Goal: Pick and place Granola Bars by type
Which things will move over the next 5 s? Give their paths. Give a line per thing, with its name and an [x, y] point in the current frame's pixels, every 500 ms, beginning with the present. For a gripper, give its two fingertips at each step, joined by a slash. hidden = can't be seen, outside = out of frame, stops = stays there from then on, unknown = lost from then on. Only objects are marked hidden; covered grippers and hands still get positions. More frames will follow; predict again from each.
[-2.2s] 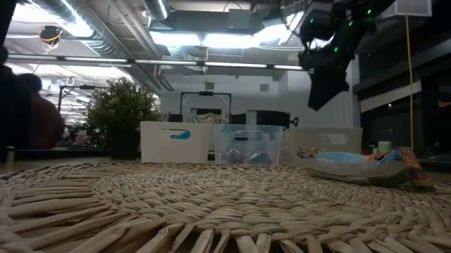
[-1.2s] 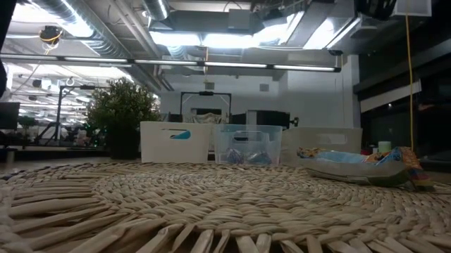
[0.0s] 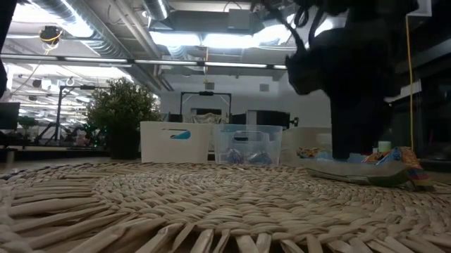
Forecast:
blue granola bar: [365, 168] [362, 163] [348, 101] hidden hidden hidden [321, 78] [323, 109] hidden hidden hidden
robot's right gripper: [328, 153]/[340, 166] [334, 176]/[341, 181] [337, 143]/[339, 145] outside outside outside [321, 54]/[322, 54] [314, 99]/[315, 100] [307, 123]/[309, 123] [285, 84]/[285, 85] [264, 110]/[264, 109]

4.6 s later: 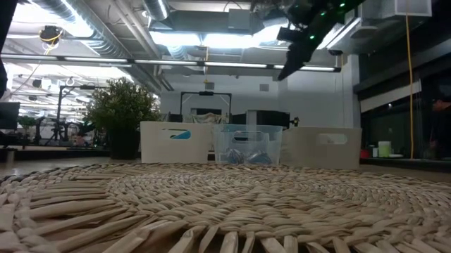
beige plastic bin: [321, 148] [321, 148] [321, 148] [321, 148] [322, 147] [324, 142] [321, 142] [316, 143] [313, 140] [316, 146] [317, 148]
robot's right gripper: [280, 83]/[281, 83] [262, 118]/[262, 117] [268, 140]/[268, 140] [268, 144]/[268, 145] [263, 148]/[264, 148] [262, 156]/[262, 156] [266, 157]/[266, 157] [267, 157]/[267, 157] [268, 158]/[268, 158] [267, 150]/[267, 150] [266, 142]/[266, 141]

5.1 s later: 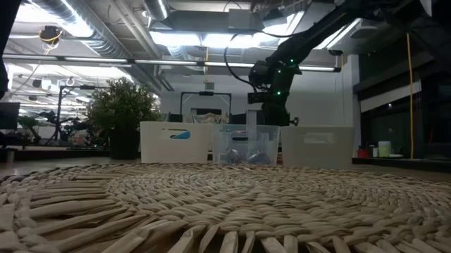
beige plastic bin: [317, 148] [317, 148] [317, 148] [320, 148] [328, 148] [323, 148] [321, 148] stops
robot's right gripper: [265, 142]/[265, 141] [262, 149]/[262, 147] [268, 152]/[266, 151] [265, 157]/[264, 156] [273, 159]/[272, 159] [273, 158]/[272, 157] [271, 159]/[270, 159] [270, 159]/[270, 159] [264, 146]/[264, 146] [268, 156]/[267, 156] [266, 160]/[265, 160]

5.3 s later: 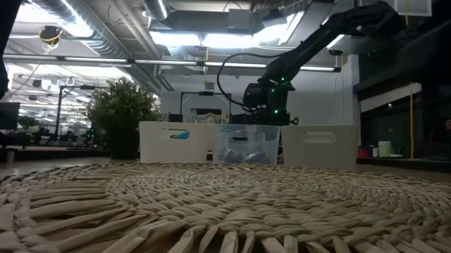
red and tan granola bar: [280, 157] [276, 155] [268, 117] [258, 79] [271, 18] hidden hidden hidden hidden hidden hidden
robot's right gripper: [267, 162]/[267, 162] [271, 153]/[271, 153] [262, 123]/[262, 123] [250, 82]/[250, 82] [260, 22]/[260, 22] outside outside outside outside outside outside

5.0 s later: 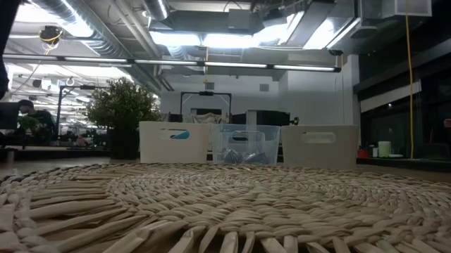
red and tan granola bar: hidden hidden [187, 10] [189, 48] [187, 84] [179, 120] hidden hidden hidden hidden hidden
robot's left gripper: outside outside [201, 6]/[202, 5] [194, 73]/[195, 73] [187, 100]/[188, 99] [184, 110]/[188, 109] [168, 99]/[182, 94] [167, 3]/outside outside outside [126, 27]/[116, 9]
robot's right gripper: outside outside [313, 6]/[313, 14] [316, 1]/[315, 11] outside/[315, 7] outside/[315, 5] outside/[317, 7] outside/[317, 4] outside outside outside

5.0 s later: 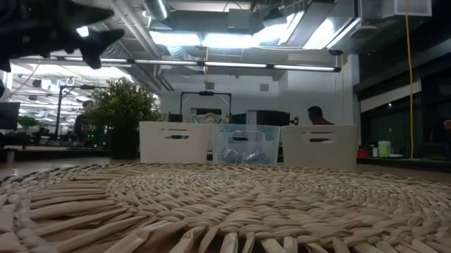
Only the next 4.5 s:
robot's left gripper: [126, 27]/[116, 9] [128, 80]/[123, 70] [128, 80]/[122, 71] [124, 58]/[113, 46] stops
robot's right gripper: outside outside outside outside [302, 13]/[297, 25] [336, 49]/[328, 58] [351, 94]/[340, 99] [371, 59]/[359, 63] [368, 62]/[357, 66] [368, 62]/[357, 66]

